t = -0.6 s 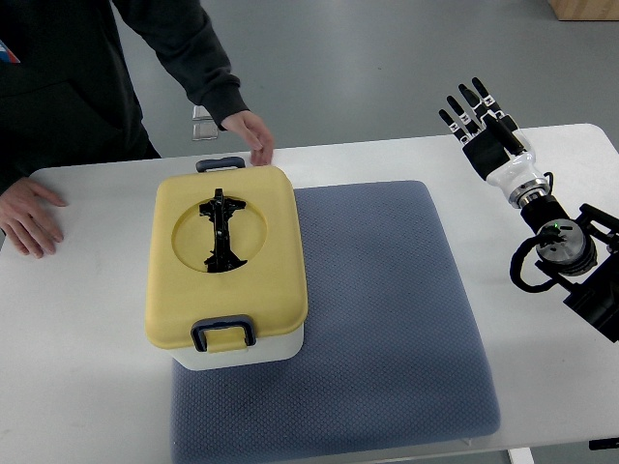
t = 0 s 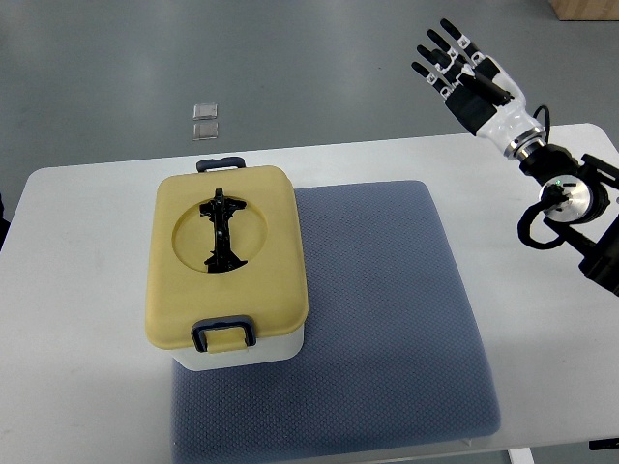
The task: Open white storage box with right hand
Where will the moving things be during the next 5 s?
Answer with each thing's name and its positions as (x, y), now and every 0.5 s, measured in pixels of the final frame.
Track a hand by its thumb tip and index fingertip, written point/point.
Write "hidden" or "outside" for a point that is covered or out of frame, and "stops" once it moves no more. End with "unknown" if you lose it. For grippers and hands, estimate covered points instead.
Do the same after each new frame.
yellow lid with black handle: (226, 255) (226, 255) (226, 255) (226, 255) (226, 255) (225, 256) (226, 218) (316, 166) (424, 184) (434, 230) (396, 271)
white and black robot hand: (462, 76)/(443, 20) (400, 119)/(361, 61) (339, 161)/(279, 101) (284, 199)/(207, 138) (254, 218)/(177, 159) (225, 220)/(148, 178) (232, 178)/(188, 166) (327, 121)/(296, 115) (431, 145)/(403, 137) (440, 205)/(404, 181) (404, 258)/(353, 207)

